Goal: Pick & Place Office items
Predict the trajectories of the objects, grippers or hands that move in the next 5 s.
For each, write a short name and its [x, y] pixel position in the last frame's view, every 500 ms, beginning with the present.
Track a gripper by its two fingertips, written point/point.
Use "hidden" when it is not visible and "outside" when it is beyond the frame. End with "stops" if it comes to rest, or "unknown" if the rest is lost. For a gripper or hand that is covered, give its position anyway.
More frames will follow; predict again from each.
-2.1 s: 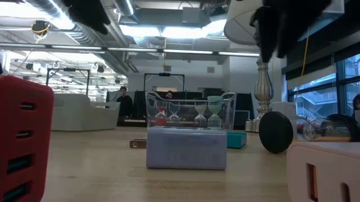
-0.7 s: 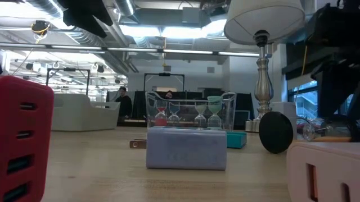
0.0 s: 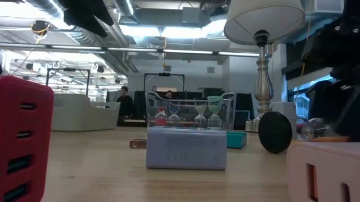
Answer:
orange sand hourglass with black caps: [308, 131] [306, 131] [302, 131] [304, 131] [307, 131] [310, 131] [310, 131] [310, 131] [313, 131] [285, 115] [229, 93]
robot's right gripper: [336, 135]/[307, 135] [334, 149]/[308, 146] [330, 150]/[305, 145] [325, 149]/[310, 146] [333, 144]/[309, 143] [272, 85]/[284, 111] [269, 92]/[300, 115] [274, 134]/[309, 144] [274, 142]/[297, 148] [252, 129]/[267, 133] [190, 72]/[203, 77]

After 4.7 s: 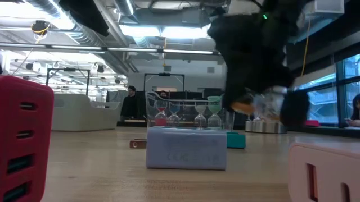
orange sand hourglass with black caps: [265, 104] [205, 86] [154, 75] [140, 92] [129, 106] [129, 107] [129, 108] [127, 109] stops
robot's left gripper: [108, 36]/[107, 30] [107, 36]/[108, 30] [107, 36]/[107, 30] [107, 36]/[107, 31] [106, 37]/[107, 31] [107, 37]/[107, 31] [107, 37]/[107, 31] [107, 36]/[108, 31] [106, 37]/[107, 32] [106, 37]/[107, 32] [123, 47]/[116, 38]
robot's right gripper: [231, 111]/[245, 116] [167, 52]/[180, 58] [142, 55]/[153, 60] [120, 76]/[133, 80] [115, 84]/[128, 87] [116, 85]/[129, 88] [117, 86]/[129, 88] [117, 87]/[129, 89] [114, 80]/[129, 85] [142, 60]/[155, 73] [178, 49]/[187, 63]

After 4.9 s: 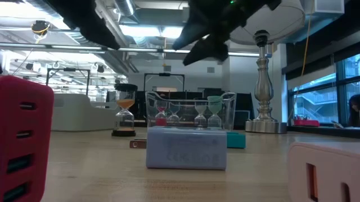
orange sand hourglass with black caps: [125, 110] [125, 110] [125, 110] [125, 110] [125, 110] [128, 104] [155, 72] [167, 77] [174, 93] [181, 109] [181, 110]
robot's left gripper: [119, 48]/[114, 40] [137, 59]/[129, 57] [139, 89]/[134, 94] [131, 101]/[129, 102] [134, 99]/[134, 96] [134, 92]/[135, 88] [158, 52]/[166, 49] [177, 76]/[186, 73] [185, 96]/[193, 95] [182, 98]/[191, 97] [183, 98]/[191, 97]
robot's right gripper: [172, 49]/[182, 64] [187, 53]/[196, 66] [192, 57]/[199, 69] [192, 57]/[198, 69] [192, 58]/[198, 69] [192, 58]/[198, 69] [203, 50]/[210, 63] [218, 30]/[223, 43] [219, 35]/[224, 45] stops

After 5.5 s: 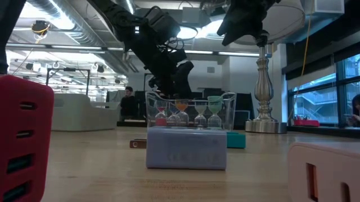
robot's left gripper: [182, 98]/[192, 97] [181, 76]/[192, 76] [151, 58]/[151, 50] [156, 57]/[140, 52] [190, 109]/[173, 117] [199, 129]/[184, 137] [182, 138]/[175, 140] [177, 118]/[175, 116] [97, 72]/[92, 64] outside outside

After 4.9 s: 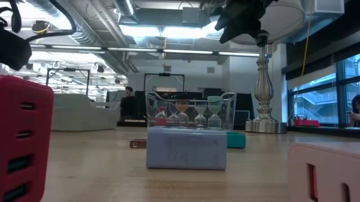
white power bank: hidden hidden hidden hidden hidden hidden hidden hidden [195, 75] [170, 31] [171, 31]
robot's left gripper: outside outside outside [4, 46]/outside [98, 10]/outside [100, 11]/outside [101, 12]/outside [101, 12]/outside [107, 22]/[112, 3] [135, 25]/[143, 4] [162, 35]/[169, 13]
robot's right gripper: [216, 30]/[221, 42] [216, 30]/[221, 42] [216, 30]/[221, 43] [218, 38]/[220, 51] [240, 101]/[216, 97] [240, 133]/[212, 123] [235, 140]/[212, 133] [226, 138]/[218, 135] [189, 80]/[188, 77] [170, 35]/[173, 34] [171, 35]/[173, 33]

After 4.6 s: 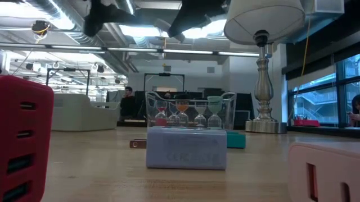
white power bank: [170, 30] [172, 31] [172, 32] [172, 31] [91, 26] hidden hidden hidden hidden hidden hidden
robot's left gripper: [141, 22]/outside [164, 33]/[171, 11] [165, 30]/[168, 19] [166, 27]/[168, 20] [151, 23]/[153, 14] outside outside outside outside [35, 59]/[37, 51] [47, 58]/[44, 51]
robot's right gripper: [171, 35]/[174, 33] [171, 35]/[174, 33] [173, 37]/[176, 35] [171, 35]/[176, 34] [214, 29]/[215, 38] [226, 22]/[225, 35] [215, 17]/[217, 30] [216, 17]/[217, 30] [228, 39]/[224, 48] [217, 86]/[238, 98] [256, 90]/[228, 87]

